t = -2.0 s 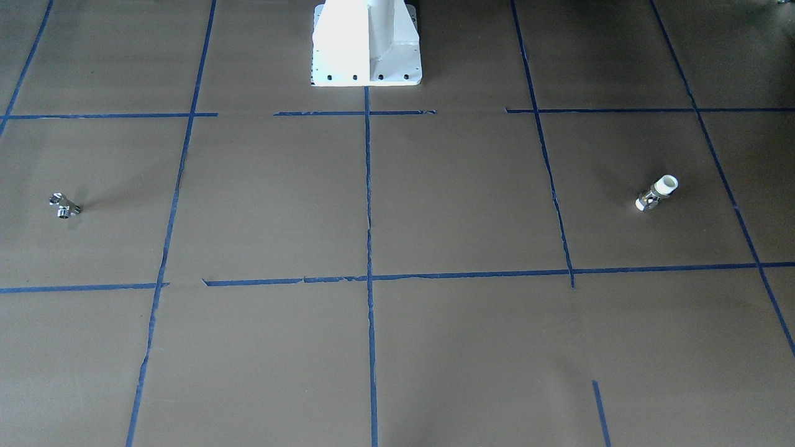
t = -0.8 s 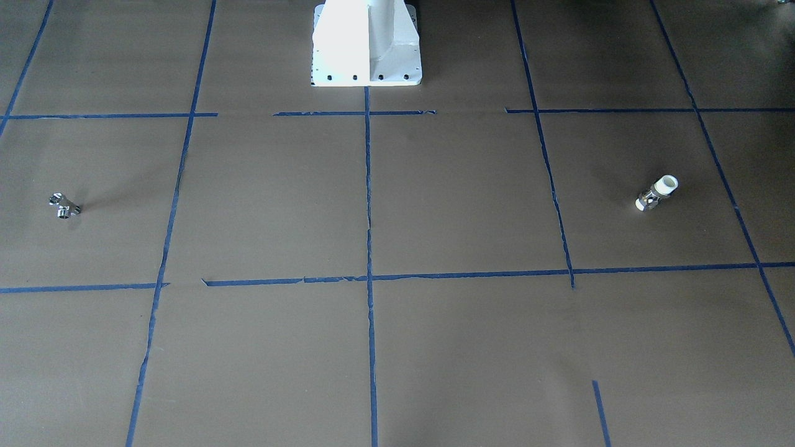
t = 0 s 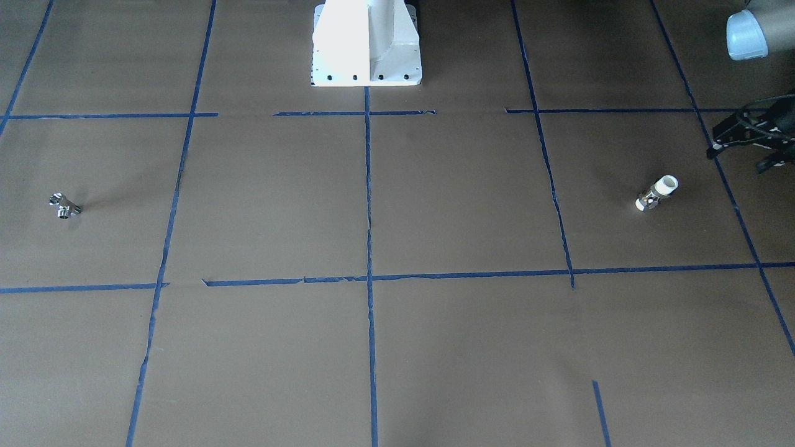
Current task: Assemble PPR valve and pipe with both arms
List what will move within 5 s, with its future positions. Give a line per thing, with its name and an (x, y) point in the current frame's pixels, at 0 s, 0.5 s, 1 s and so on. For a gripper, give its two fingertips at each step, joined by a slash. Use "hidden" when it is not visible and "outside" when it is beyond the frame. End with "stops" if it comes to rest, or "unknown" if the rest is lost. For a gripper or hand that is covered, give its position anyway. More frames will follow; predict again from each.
white PPR pipe fitting with metal end: (657, 192) (657, 192) (657, 192) (657, 192) (657, 192) (657, 192) (657, 192) (657, 192) (640, 197) (624, 202) (533, 191)
robot's left gripper: (753, 169)/(708, 157) (687, 184)/(645, 177) (682, 185)/(639, 179) (684, 184)/(642, 179) (687, 184)/(644, 179) (677, 186)/(650, 183) (672, 186)/(653, 184) (671, 186)/(655, 184) (672, 184)/(655, 183) (641, 190)/(625, 190) (550, 171)/(533, 173)

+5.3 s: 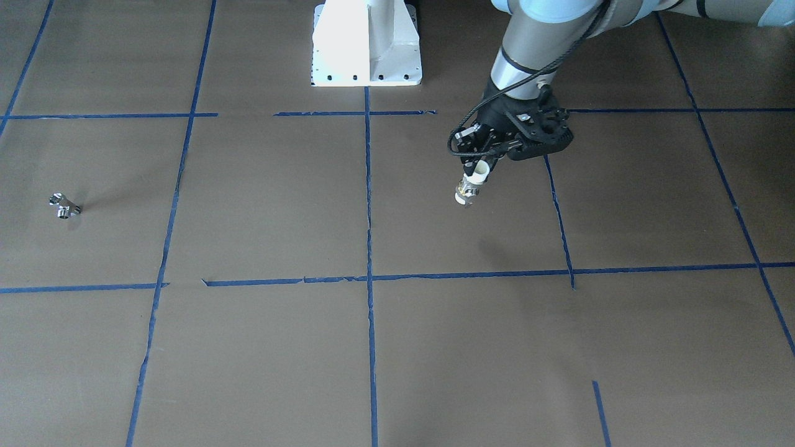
white PPR pipe fitting with metal end: (472, 184) (437, 186) (402, 189) (368, 191) stops
robot's left gripper: (485, 170)/(468, 174) (403, 189)/(387, 196) (373, 184)/(358, 191) (374, 182)/(358, 188) (379, 178)/(352, 188) (389, 163)/(346, 177) (457, 155)/(410, 158) (591, 163)/(540, 156) (761, 149)/(707, 138) outside/(792, 118) outside
robot's right gripper: outside outside outside outside outside outside outside outside outside outside (9, 182)/outside

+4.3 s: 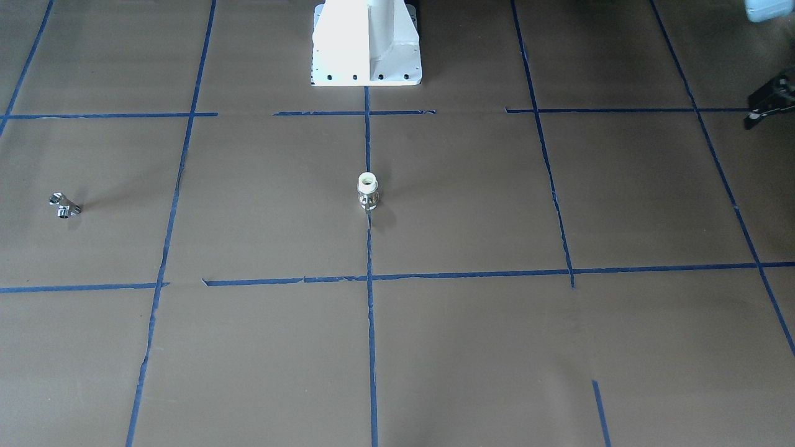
chrome angle valve: (65, 205) (65, 205) (65, 205) (65, 205) (67, 207) (70, 209) (101, 206) (186, 194) (272, 183) (327, 173) (366, 165)
robot's left gripper: outside/(775, 121) outside outside outside outside outside outside outside stops
robot's right gripper: outside outside (59, 191)/(11, 201) (79, 197)/(33, 208) (82, 198)/(41, 207) (76, 205)/(62, 208) (94, 209)/(79, 212) (179, 202)/(163, 204) (315, 172)/(299, 171) (376, 158)/(362, 154) (375, 156)/(361, 150)

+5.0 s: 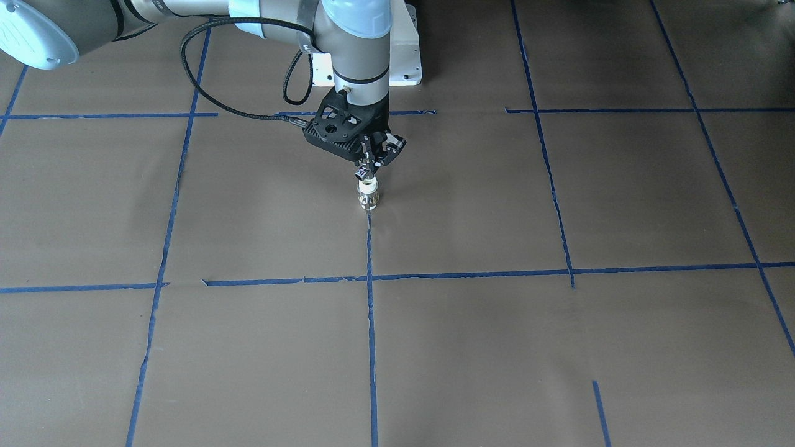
robot's right gripper: (375, 156)/(361, 150) (375, 155)/(362, 150) (374, 157)/(360, 152) (373, 160)/(360, 154) (373, 161)/(359, 155) (373, 162)/(359, 157) (373, 162)/(359, 157) (373, 164)/(359, 159) (374, 168)/(360, 162) (389, 168)/(349, 153) (385, 175)/(340, 162)

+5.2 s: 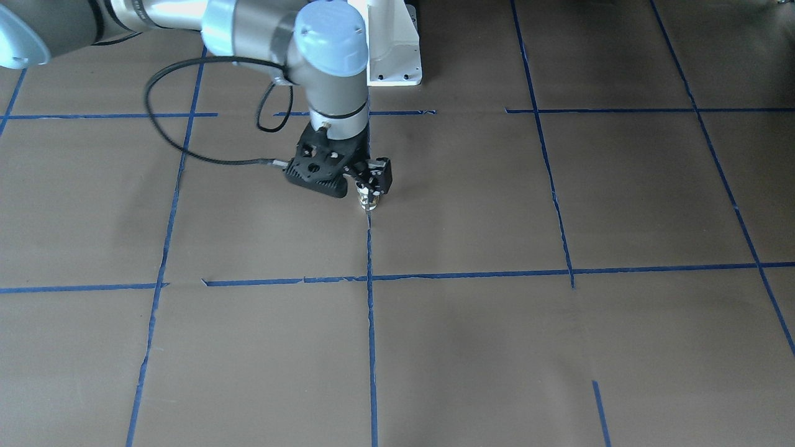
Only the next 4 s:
robot's right gripper: (372, 185)/(325, 172) (257, 235)/(202, 231) (60, 247)/outside outside outside outside outside stops

